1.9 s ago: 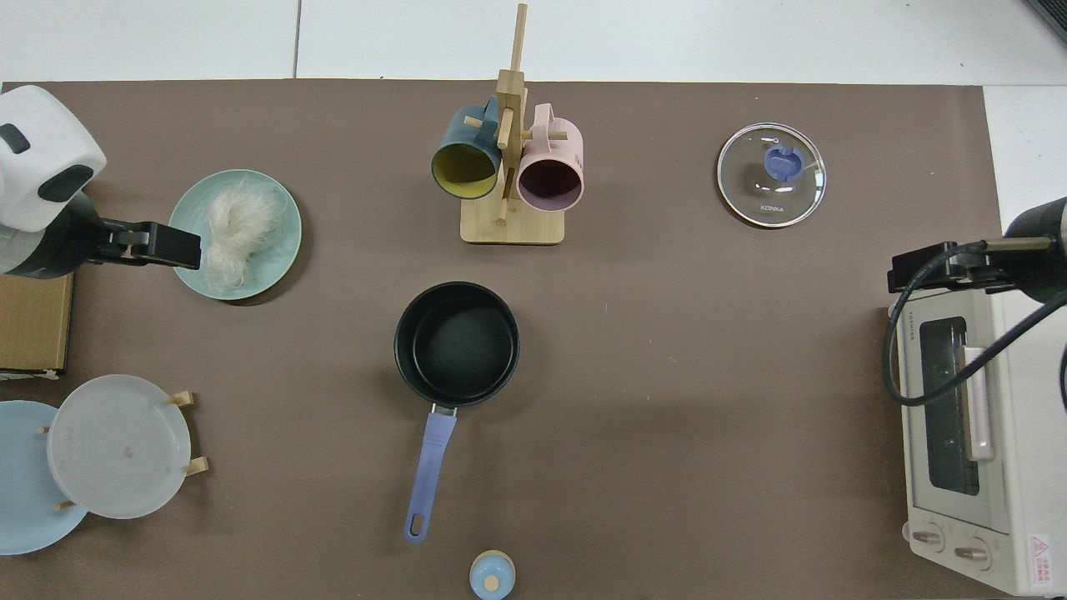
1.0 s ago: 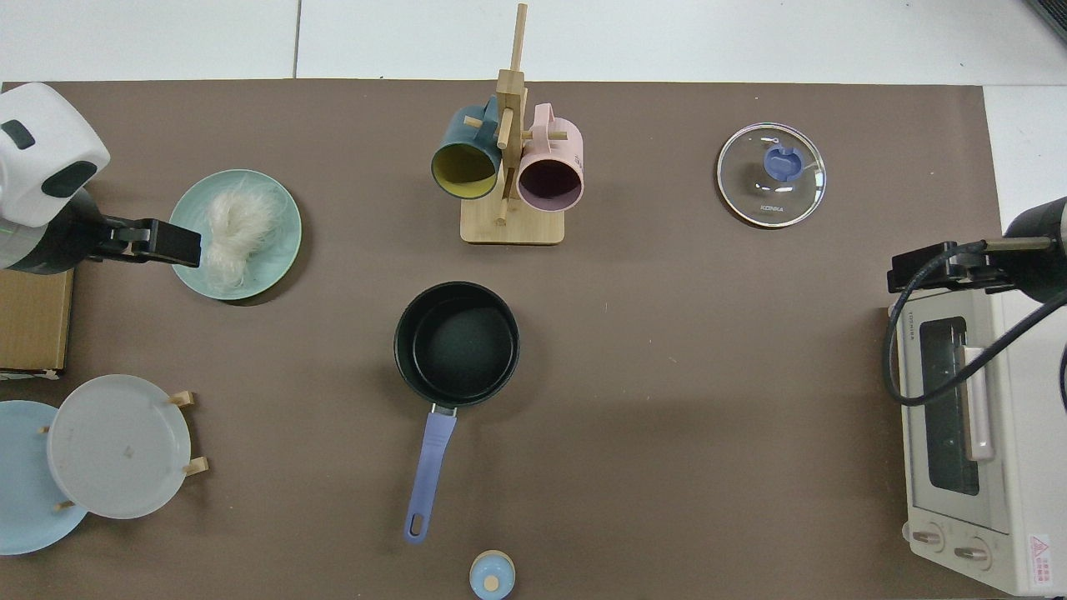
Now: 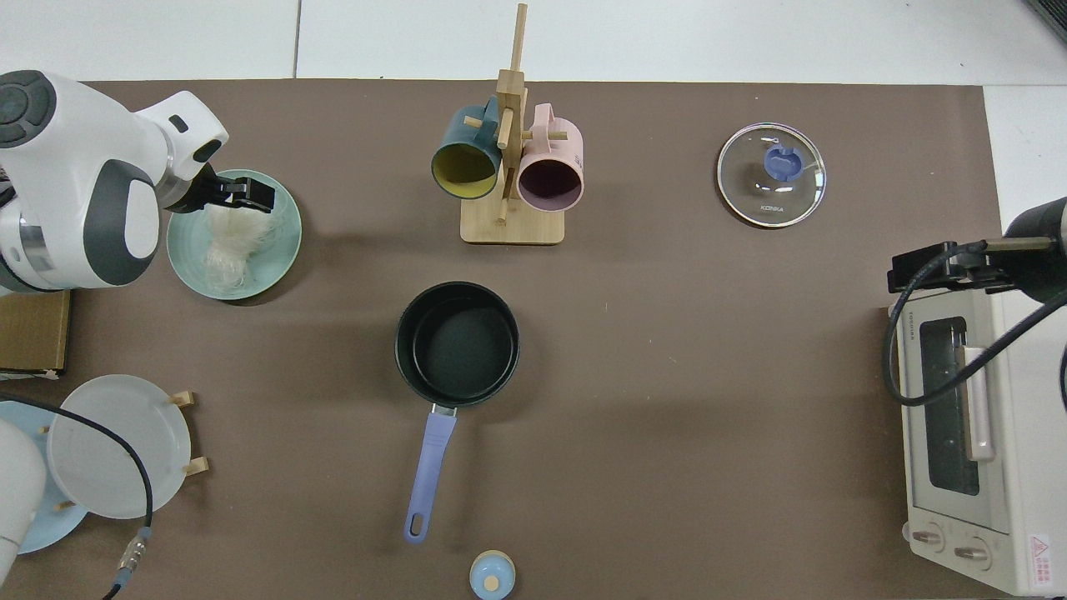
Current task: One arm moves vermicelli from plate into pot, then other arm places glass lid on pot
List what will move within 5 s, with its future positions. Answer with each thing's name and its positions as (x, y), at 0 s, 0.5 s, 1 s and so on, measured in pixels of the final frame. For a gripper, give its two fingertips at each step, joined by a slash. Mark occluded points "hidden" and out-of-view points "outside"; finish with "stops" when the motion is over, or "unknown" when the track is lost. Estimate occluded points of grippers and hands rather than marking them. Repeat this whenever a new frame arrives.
white vermicelli bundle: (240, 232) (240, 232) (240, 232) (238, 234) (227, 232) (218, 240) (378, 312) (388, 315) (453, 345) stops
left gripper: (273, 190)/(270, 210) (277, 210)/(272, 228) (283, 222)/(278, 239) (282, 225)/(277, 242) (265, 219)/(261, 237) (258, 223)/(254, 242) (420, 279)/(417, 301) (431, 282)/(428, 304) (491, 318)/(486, 337) (414, 282)/(410, 302) (369, 270)/(366, 292)
right gripper: (890, 285)/(894, 260) (890, 285)/(894, 260) (907, 282)/(912, 255) (915, 276)/(920, 249) (848, 206)/(849, 182) (780, 150)/(778, 130) (758, 148)/(755, 130) (757, 149)/(754, 130) (770, 170)/(767, 150) (770, 167)/(767, 147) (774, 160)/(770, 140)

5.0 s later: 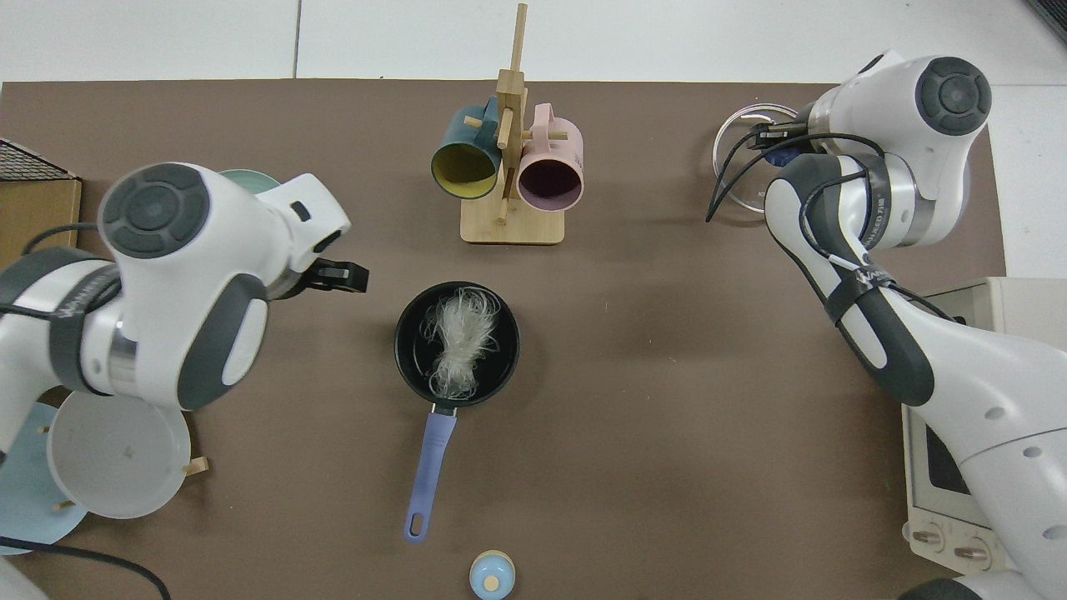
glass lid with blue knob: (769, 160) (681, 282) (510, 336) (461, 351) (468, 339) (476, 327) (463, 333) (457, 340) stops
left gripper: (368, 270)/(365, 292) (180, 252)/(175, 277) (159, 263)/(157, 293) (170, 265)/(168, 295) (186, 265)/(183, 295) (192, 265)/(188, 293) stops
right gripper: (774, 160)/(770, 140) (678, 279)/(678, 256) (507, 341)/(507, 317) (457, 356)/(457, 333) (465, 345)/(465, 324) (473, 334)/(473, 312) (459, 340)/(459, 318) (454, 346)/(454, 325) (453, 349)/(453, 326) (454, 348)/(454, 323) (468, 331)/(468, 301)

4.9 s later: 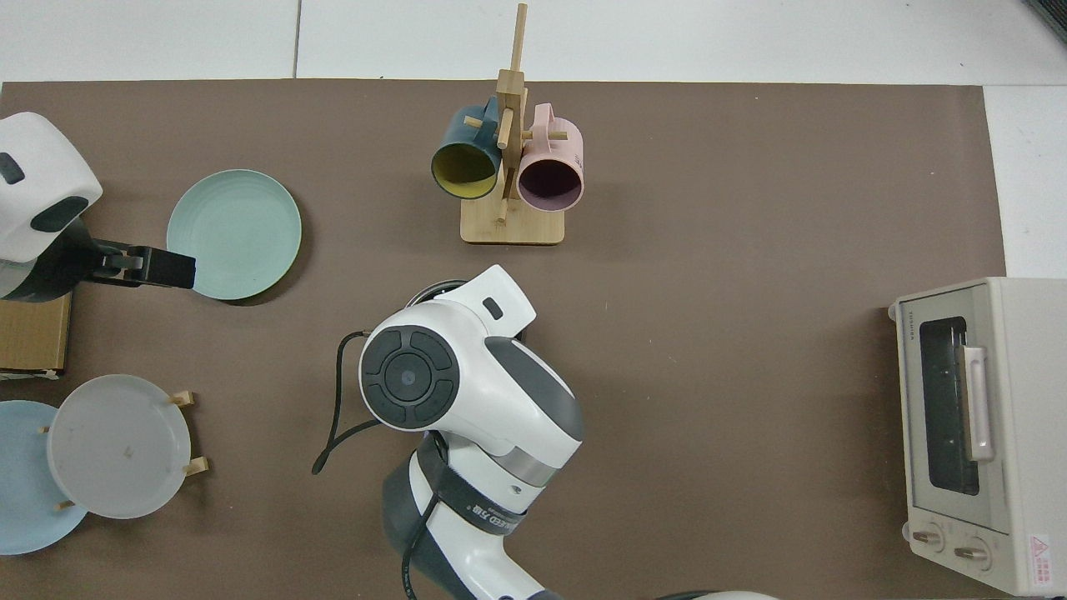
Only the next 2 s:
right gripper: (460, 340)/(460, 310) (516, 275)/(516, 247) (687, 277)/(687, 250) (830, 281)/(830, 256) (854, 292)/(854, 267)

